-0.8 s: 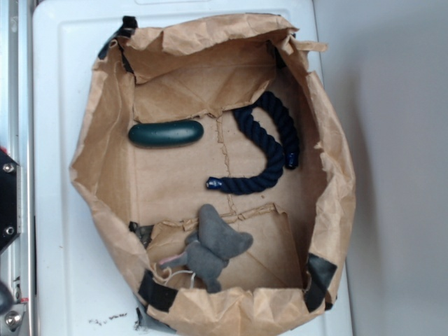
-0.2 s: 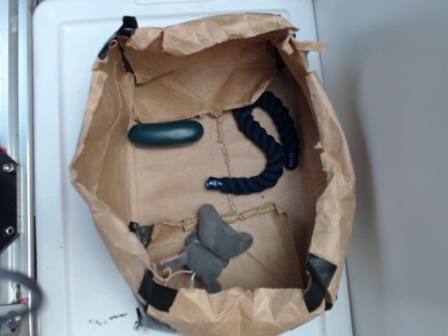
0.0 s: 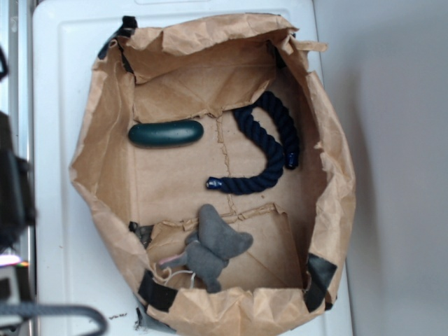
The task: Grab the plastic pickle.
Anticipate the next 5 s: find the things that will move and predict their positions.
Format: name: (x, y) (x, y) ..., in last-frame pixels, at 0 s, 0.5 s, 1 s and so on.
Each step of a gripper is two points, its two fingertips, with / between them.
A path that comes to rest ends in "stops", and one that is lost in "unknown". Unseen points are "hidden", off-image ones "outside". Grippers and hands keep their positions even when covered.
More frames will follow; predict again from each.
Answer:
green plastic pickle: (166, 133) hidden hidden hidden (166, 133) (166, 133) (166, 133) hidden (158, 165) (162, 167) (169, 172)
robot's right gripper: outside (115, 204)/(109, 311) (178, 165)/(168, 252) (182, 164)/(172, 251) (223, 131)/(219, 198) (185, 125)/(174, 189) (204, 124)/(198, 182) (222, 142)/(222, 176) (208, 150)/(208, 178) (188, 104)/(187, 167) (172, 95)/(164, 156)

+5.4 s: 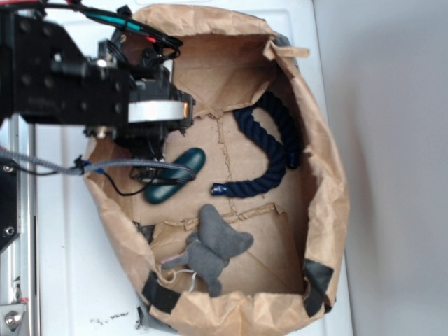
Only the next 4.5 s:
green plastic pickle: (175, 176) (182, 177) (186, 178) hidden hidden (160, 157) (158, 156) (154, 153) (153, 149) (151, 148)
robot's right gripper: (176, 105)/(169, 162) (185, 134)/(184, 164) (181, 147)/(181, 166) (177, 162)/(176, 184) (182, 145)/(179, 192) (172, 126)/(195, 191) (167, 128)/(195, 181) (165, 133)/(190, 182) (171, 138)/(189, 171) (166, 138)/(183, 172)

